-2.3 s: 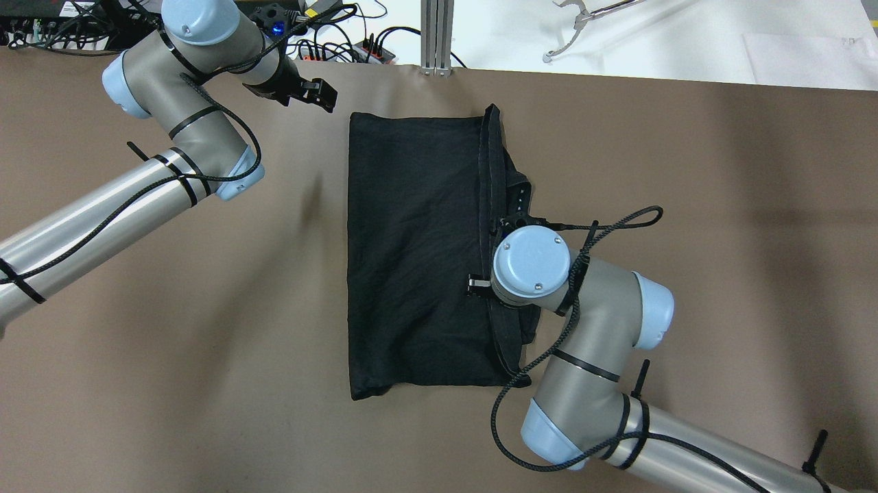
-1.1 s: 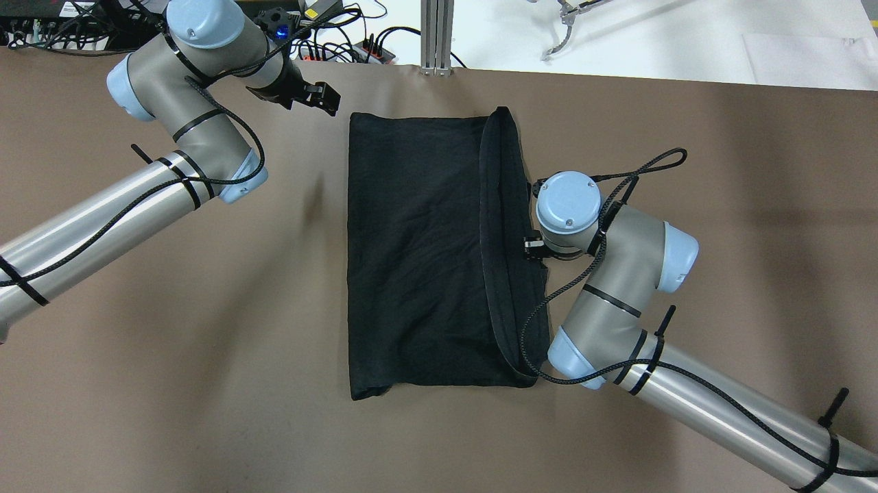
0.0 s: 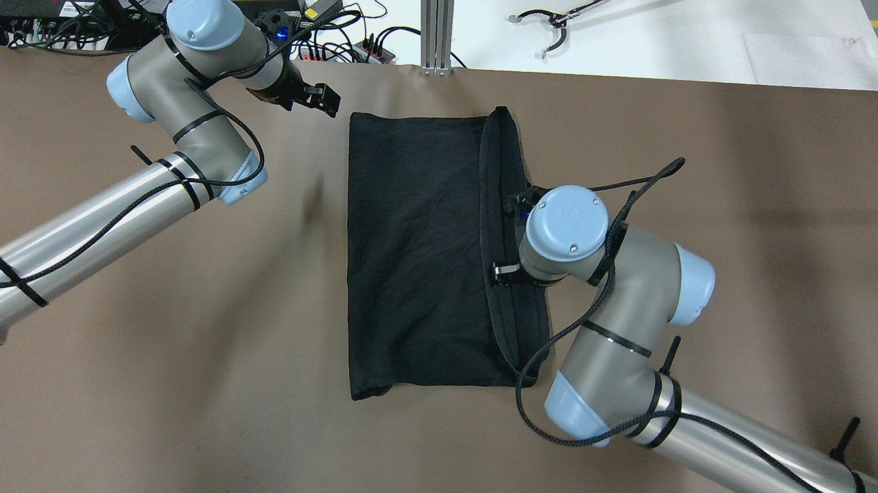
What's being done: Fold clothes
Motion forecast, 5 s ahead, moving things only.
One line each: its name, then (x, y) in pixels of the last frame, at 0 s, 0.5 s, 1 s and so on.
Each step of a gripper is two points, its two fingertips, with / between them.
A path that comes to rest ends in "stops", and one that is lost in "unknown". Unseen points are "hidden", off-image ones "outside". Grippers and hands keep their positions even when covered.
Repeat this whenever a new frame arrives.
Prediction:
robot's right gripper: (496, 296)/(544, 286) (478, 337)/(521, 316) (485, 344)/(515, 326) (492, 340)/(509, 330) (500, 336)/(504, 334) (515, 338)/(515, 338) (559, 351)/(559, 351) (553, 341)/(566, 334) (519, 280)/(553, 267) (498, 230)/(541, 218) (511, 209)/(554, 199)

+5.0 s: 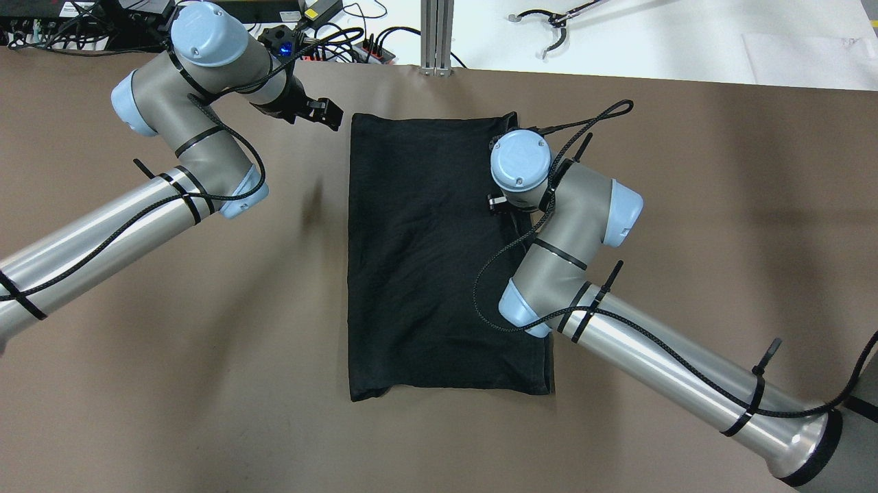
black garment: (443, 256) (443, 256) (443, 256) (443, 256) (443, 256) (442, 257) (437, 258) (425, 259) (420, 259) stops
robot's left gripper: (296, 120)/(336, 127) (296, 120)/(336, 126) (311, 156)/(352, 158) (330, 229)/(370, 228) (338, 251)/(373, 250) (357, 258)/(365, 258) (343, 253)/(344, 253) (330, 249)/(333, 249) (297, 257)/(332, 255) (274, 319)/(314, 305) (285, 361)/(320, 333)
robot's right gripper: (510, 210)/(553, 200) (544, 200)/(587, 189) (537, 195)/(582, 193) (544, 197)/(589, 204) (543, 201)/(588, 207) (545, 204)/(590, 210) (545, 206)/(591, 212) (542, 210)/(588, 216) (519, 228)/(563, 240) (478, 268)/(518, 292) (473, 286)/(504, 321)

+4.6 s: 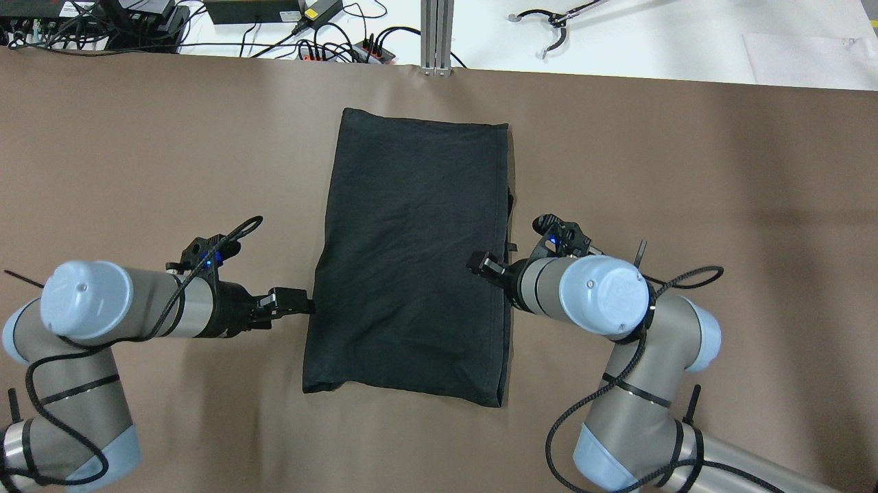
robot's left gripper: (273, 333)/(312, 316) (291, 369)/(324, 340) (296, 386)/(327, 355) (301, 385)/(331, 354) (311, 373)/(330, 354) (318, 369)/(327, 360) (325, 365)/(326, 365) stops
robot's right gripper: (475, 276)/(513, 304) (472, 287)/(503, 322) (472, 287)/(503, 323) (474, 287)/(505, 323) (474, 287)/(505, 323) (474, 289)/(505, 325) (480, 317)/(512, 350) (484, 337)/(517, 368) (474, 334)/(504, 362) (471, 333)/(494, 356) (485, 340)/(486, 341)

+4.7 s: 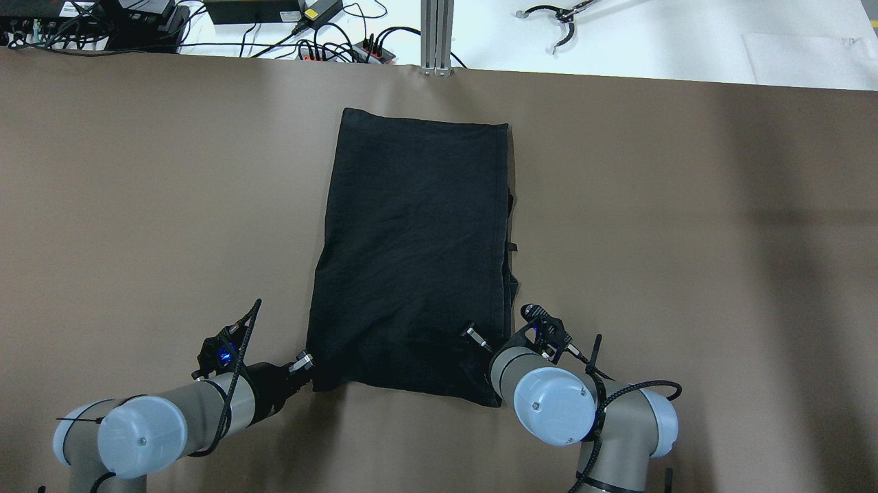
black garment: (416, 259) (422, 269) (428, 278) (437, 295) (445, 263) (448, 243) (450, 235) (451, 227) stops
robot's left gripper: (324, 365)/(325, 364) (329, 363)/(330, 362) (334, 363)/(335, 362) (330, 357)/(331, 357) (339, 233)/(340, 232) (356, 163)/(357, 162) (366, 141)/(367, 141) (364, 128)/(387, 117) (358, 121)/(403, 99) (358, 126)/(403, 104) (359, 129)/(404, 107)
robot's right gripper: (482, 339)/(489, 346) (486, 339)/(488, 341) (488, 349)/(490, 351) (502, 382)/(504, 383) (522, 312)/(524, 314) (530, 255)/(532, 256) (520, 226)/(522, 227) (526, 184)/(542, 196) (502, 166)/(541, 193) (465, 236)/(493, 251) (485, 265)/(485, 265)

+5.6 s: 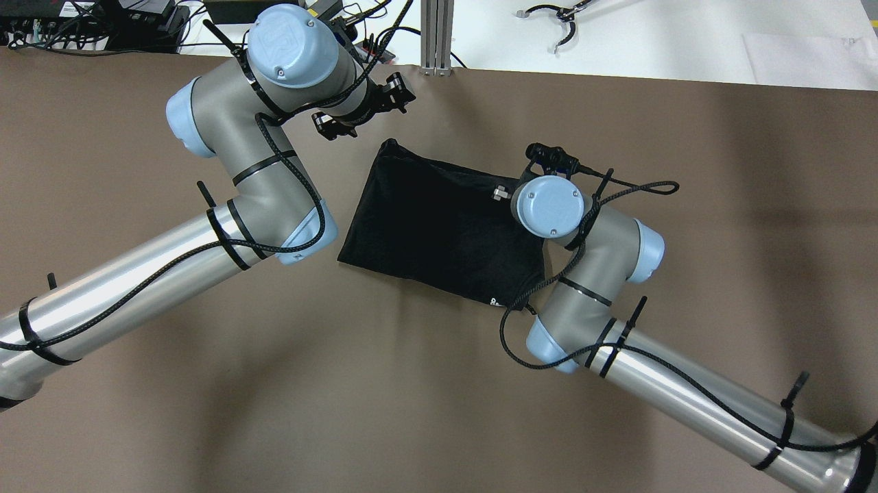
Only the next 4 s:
robot's left gripper: (356, 131)/(401, 109) (356, 147)/(401, 126) (371, 171)/(409, 156) (388, 177)/(392, 176) (392, 162)/(392, 162) (357, 105)/(357, 105) (310, 67)/(315, 66) (140, 70)/(185, 69) outside
robot's right gripper: (522, 201)/(523, 201) (566, 139)/(566, 139) (553, 127)/(568, 134) (540, 125)/(580, 143) (542, 132)/(582, 150) (547, 138)/(587, 155) (566, 152)/(610, 160) (688, 172)/(738, 163) outside

